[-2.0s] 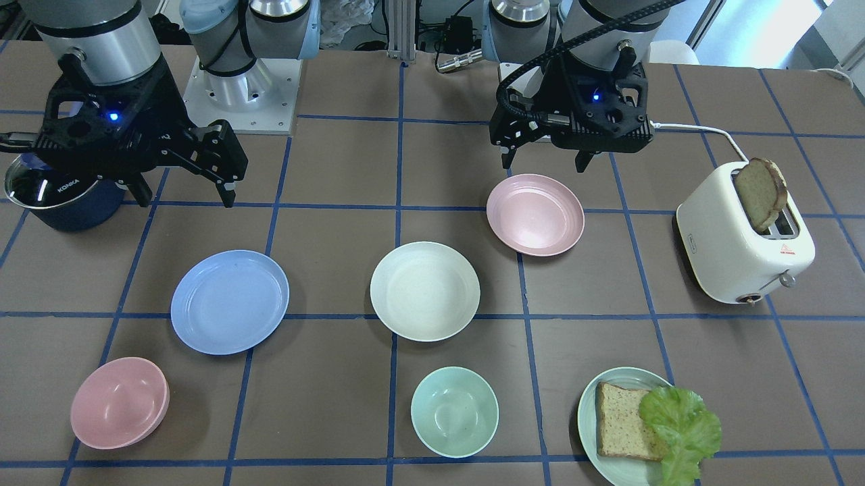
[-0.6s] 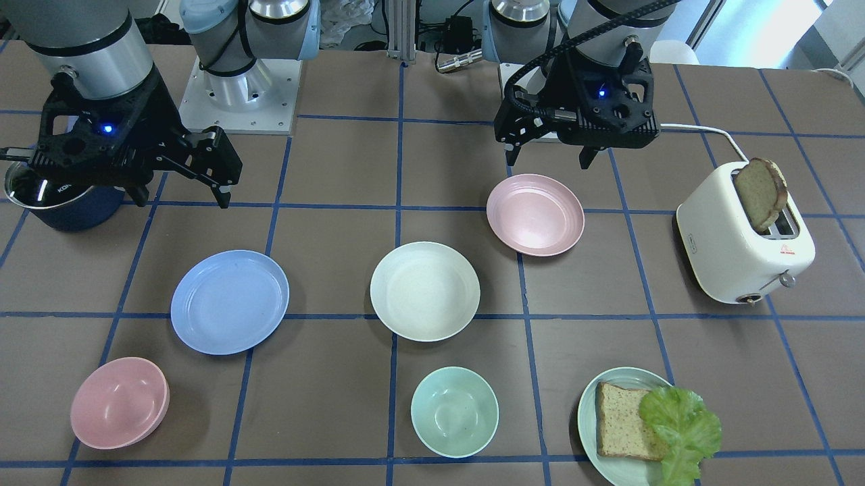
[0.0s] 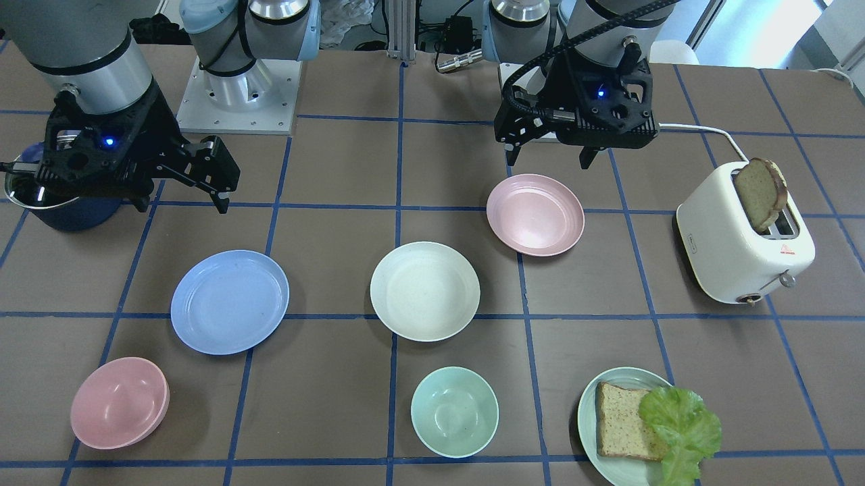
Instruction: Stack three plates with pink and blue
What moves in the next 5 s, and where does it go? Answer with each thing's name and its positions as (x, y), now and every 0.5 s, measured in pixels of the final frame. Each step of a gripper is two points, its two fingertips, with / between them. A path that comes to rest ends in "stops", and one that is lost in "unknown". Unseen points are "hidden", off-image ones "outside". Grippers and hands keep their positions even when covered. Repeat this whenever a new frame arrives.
robot's left gripper: (580, 164)/(513, 161) (580, 161)/(513, 159) (586, 162)/(518, 161) (586, 163)/(519, 162) (584, 159)/(518, 158) (573, 171)/(510, 171) (550, 195)/(496, 195) (531, 207)/(484, 208) (517, 213)/(475, 213) (512, 219)/(478, 219) (497, 223)/(491, 223)
robot's right gripper: (223, 208)/(151, 206) (206, 231)/(137, 230) (198, 259)/(139, 257) (188, 284)/(137, 278) (195, 300)/(146, 294) (197, 312)/(151, 306) (189, 312)/(168, 309) (185, 302)/(179, 301) (185, 293)/(181, 293) (183, 291)/(180, 291) (175, 291)/(173, 290)

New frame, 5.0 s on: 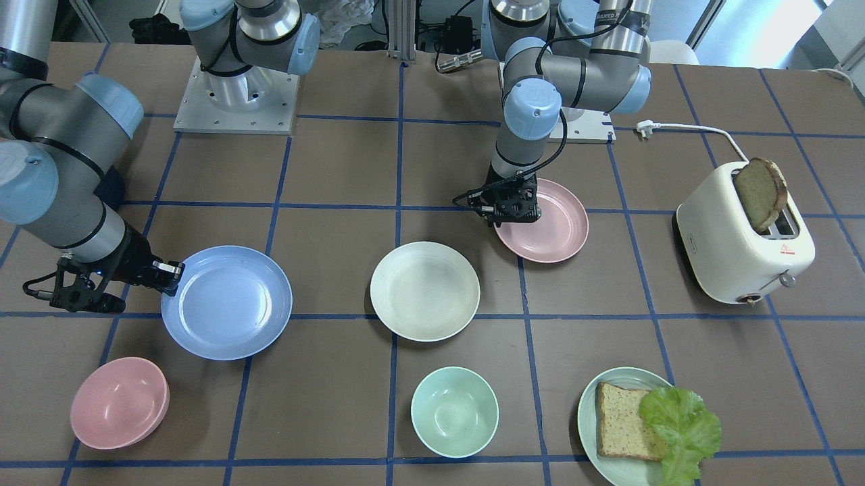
blue plate: (226, 302) (224, 298) (223, 294) (222, 290) (227, 288) (239, 286) (259, 284) (342, 277) (393, 283) (428, 289) (430, 292)
pink plate: (541, 220) (504, 238) (467, 257) (437, 272) (433, 277) (429, 283) stops
robot's left gripper: (497, 225)/(491, 225) (491, 247)/(488, 247) (435, 265)/(432, 265) (386, 265)/(383, 265) (385, 271)/(381, 271) (406, 273)/(372, 272) (464, 233)/(407, 229) (537, 176)/(475, 172) (580, 162)/(516, 161) (590, 164)/(527, 165) (591, 172)/(526, 172)
robot's right gripper: (175, 291)/(172, 290) (170, 288)/(168, 288) (167, 279)/(164, 279) (167, 281)/(164, 281) (167, 279)/(165, 279) (166, 278)/(164, 277) (202, 268)/(200, 267) (292, 257)/(289, 257) (360, 269)/(358, 269) (378, 273)/(376, 273) (381, 276)/(379, 276)

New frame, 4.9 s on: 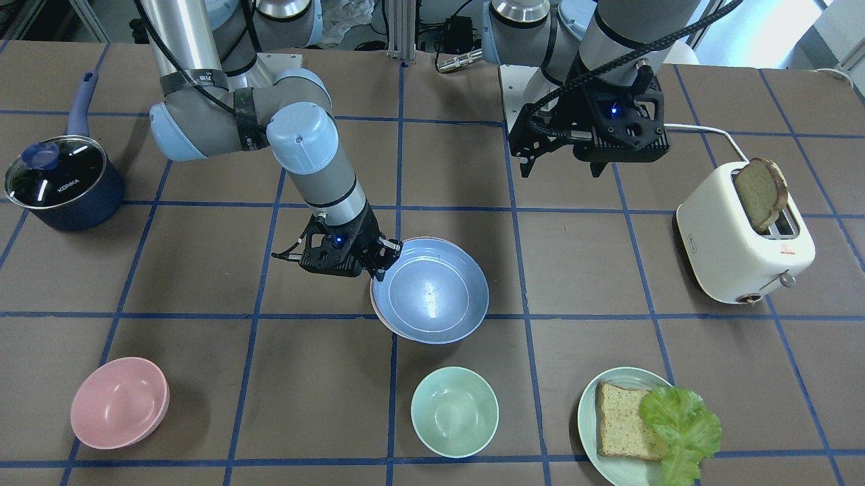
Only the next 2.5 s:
robot's right gripper: (381, 276)/(379, 275) (381, 276)/(372, 274) (372, 281)/(351, 279) (313, 292)/(275, 290) (228, 273)/(176, 274) (203, 225)/(126, 227)

